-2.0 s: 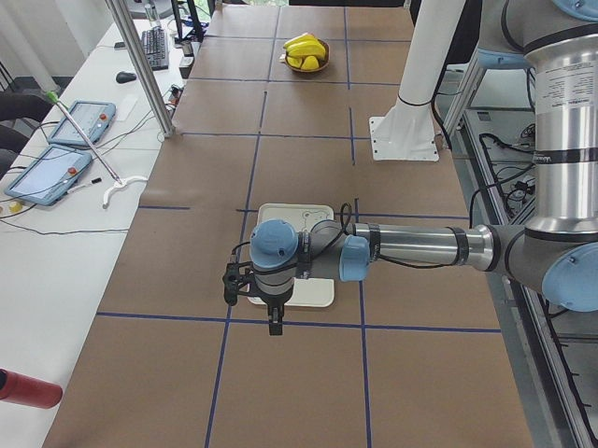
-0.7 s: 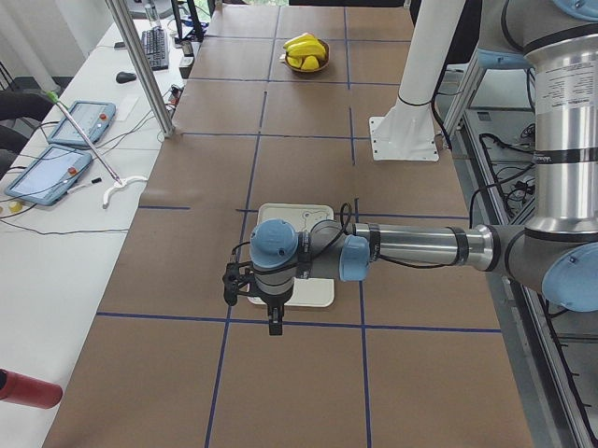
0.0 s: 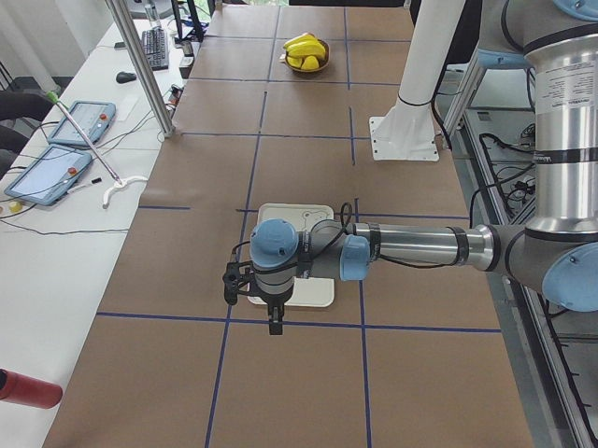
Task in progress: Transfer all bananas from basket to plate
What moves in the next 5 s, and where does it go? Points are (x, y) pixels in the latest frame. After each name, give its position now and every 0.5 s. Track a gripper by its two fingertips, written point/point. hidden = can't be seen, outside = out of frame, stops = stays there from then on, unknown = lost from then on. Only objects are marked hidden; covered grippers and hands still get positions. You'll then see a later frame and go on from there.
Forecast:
robot's right gripper: outside (294, 17)/(293, 10) (300, 37)/(298, 27) (307, 48)/(303, 38) (311, 50)/(308, 41) (314, 53)/(310, 45) stops

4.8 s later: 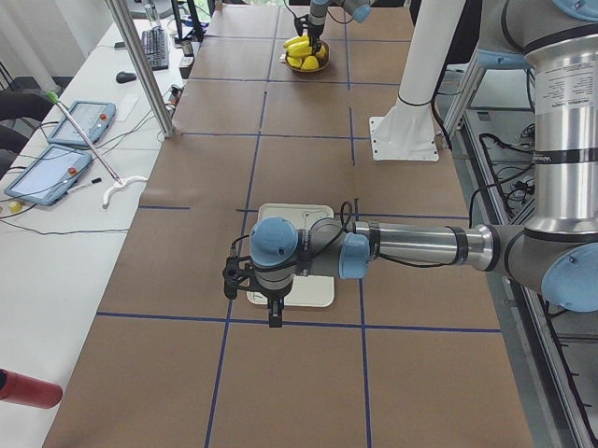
yellow banana: (307, 49) (307, 49) (306, 42) (304, 35) (301, 32) (301, 40) (305, 54) (309, 69) (314, 74) (319, 78) (322, 81)
robot's left gripper: (276, 318)/(277, 283) (275, 316)/(276, 282) (275, 316)/(276, 282) (275, 316)/(276, 281) (272, 293)/(275, 259) (259, 240)/(264, 209) (257, 166)/(256, 139) (278, 113)/(271, 87) (300, 92)/(294, 67) (306, 87)/(300, 62) (311, 87)/(305, 63)
robot's right gripper: (314, 54)/(311, 47) (313, 53)/(310, 47) (310, 46)/(308, 40) (308, 33)/(307, 29) (304, 29)/(302, 27) (303, 39)/(302, 40) (305, 58)/(305, 58) (312, 65)/(311, 66) (320, 69)/(319, 71) (323, 73)/(321, 75) (326, 74)/(323, 76)

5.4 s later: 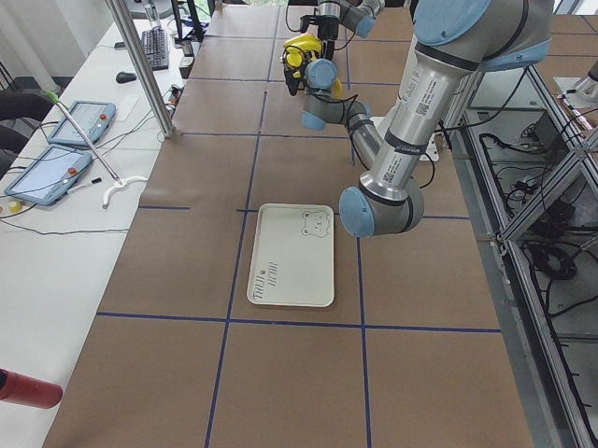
yellow banana: (323, 82) (321, 85) (319, 87) (312, 128) (302, 182) (293, 231) (285, 258) (282, 273) (283, 275) stops
robot's left gripper: (312, 85)/(307, 63) (311, 80)/(309, 71) (308, 83)/(306, 74) (290, 118)/(288, 110) (294, 179)/(292, 171) (277, 237)/(275, 229) (267, 270)/(265, 262) (270, 279)/(267, 271) (275, 275)/(273, 266) (277, 277)/(273, 255) (275, 241)/(272, 218)
robot's right gripper: (326, 74)/(324, 76) (328, 74)/(325, 77) (329, 68)/(323, 74) (322, 65)/(317, 70) (315, 63)/(311, 68) (312, 62)/(308, 66) (312, 61)/(309, 66) (312, 62)/(309, 66) (312, 62)/(309, 66) (312, 62)/(309, 66) (302, 53)/(301, 54)

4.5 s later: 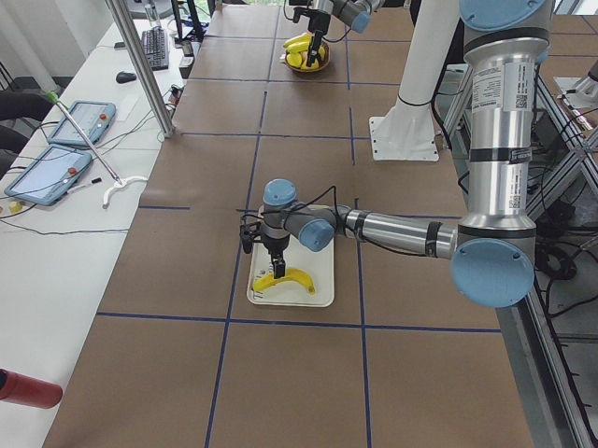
robot's left gripper: (277, 276)/(272, 254) (275, 239)/(272, 216) (272, 196)/(268, 173) (285, 168)/(280, 146) (291, 160)/(287, 138) (296, 157)/(292, 136) stops
robot's right gripper: (312, 62)/(308, 66) (302, 53)/(301, 54) (305, 45)/(303, 41) (310, 42)/(309, 37) (311, 45)/(311, 38) (311, 44)/(310, 36) (311, 45)/(310, 38) (311, 46)/(311, 40) (312, 47)/(311, 42) (311, 45)/(310, 42) (308, 34)/(308, 33)

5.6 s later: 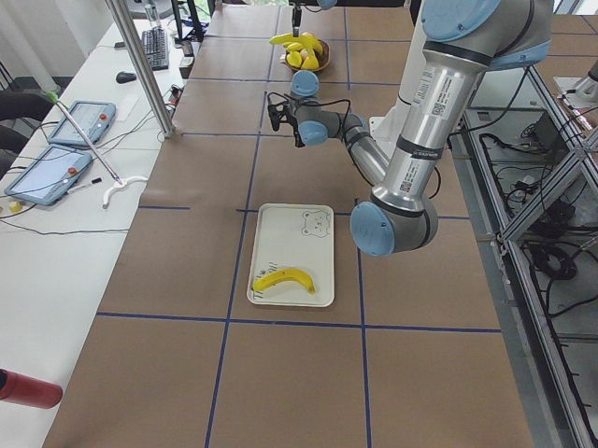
yellow banana: (294, 41) hidden hidden hidden hidden hidden (323, 83) (320, 92) (308, 125) (300, 174) (296, 220)
robot's left gripper: (298, 141)/(292, 120) (296, 115)/(290, 92) (302, 97)/(296, 73) (304, 91)/(297, 67) (308, 91)/(302, 68) (310, 87)/(306, 70) (309, 85)/(307, 76) (304, 97)/(302, 89) (291, 145)/(289, 138) (284, 198)/(282, 191) (286, 227)/(283, 220)
robot's right gripper: (296, 40)/(294, 40) (301, 60)/(299, 61) (309, 70)/(308, 71) (320, 78)/(319, 79) (323, 79)/(322, 80) (324, 78)/(322, 80) (325, 75)/(322, 78) (325, 69)/(321, 74) (316, 67)/(314, 70) (310, 65)/(309, 67) (304, 60)/(304, 60)

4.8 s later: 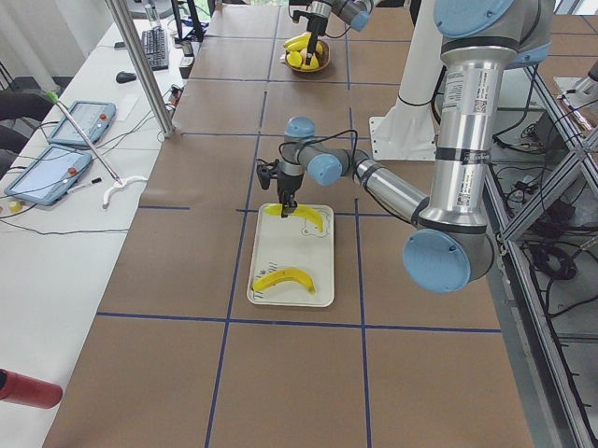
yellow banana: (297, 213) (294, 230) (291, 247) (290, 257) stops
robot's left gripper: (284, 218)/(282, 211) (285, 237)/(283, 230) (279, 255)/(276, 248) (276, 254)/(271, 236) (282, 204)/(277, 184) (291, 164)/(284, 144) (295, 157)/(287, 137) stops
robot's right gripper: (307, 63)/(307, 64) (299, 54)/(299, 52) (294, 42)/(294, 38) (295, 34)/(294, 29) (298, 31)/(297, 24) (305, 32)/(303, 23) (307, 34)/(305, 25) (309, 38)/(307, 30) (311, 42)/(309, 35) stops

